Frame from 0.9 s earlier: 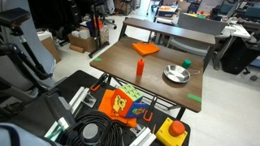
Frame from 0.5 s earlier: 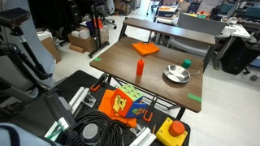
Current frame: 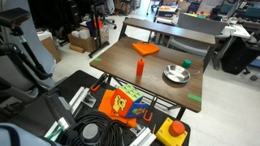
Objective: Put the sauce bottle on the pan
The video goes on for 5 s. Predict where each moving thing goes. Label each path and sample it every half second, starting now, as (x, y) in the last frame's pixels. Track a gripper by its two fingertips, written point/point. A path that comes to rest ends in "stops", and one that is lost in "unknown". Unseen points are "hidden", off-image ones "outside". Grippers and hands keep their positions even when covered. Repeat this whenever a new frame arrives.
red sauce bottle: (140, 67) (140, 67) (140, 67) (140, 67) (140, 67) (142, 68) (154, 60) (170, 57) (178, 62) (180, 67) (180, 69)
gripper: outside (149, 14)/(124, 6) (155, 44)/(136, 38) (156, 58)/(139, 53) (151, 65)/(135, 61) (147, 69)/(138, 67) (155, 63)/(148, 62) (175, 58)/(169, 56) (182, 65)/(176, 62) (182, 71)/(176, 68) (186, 70)/(174, 64)

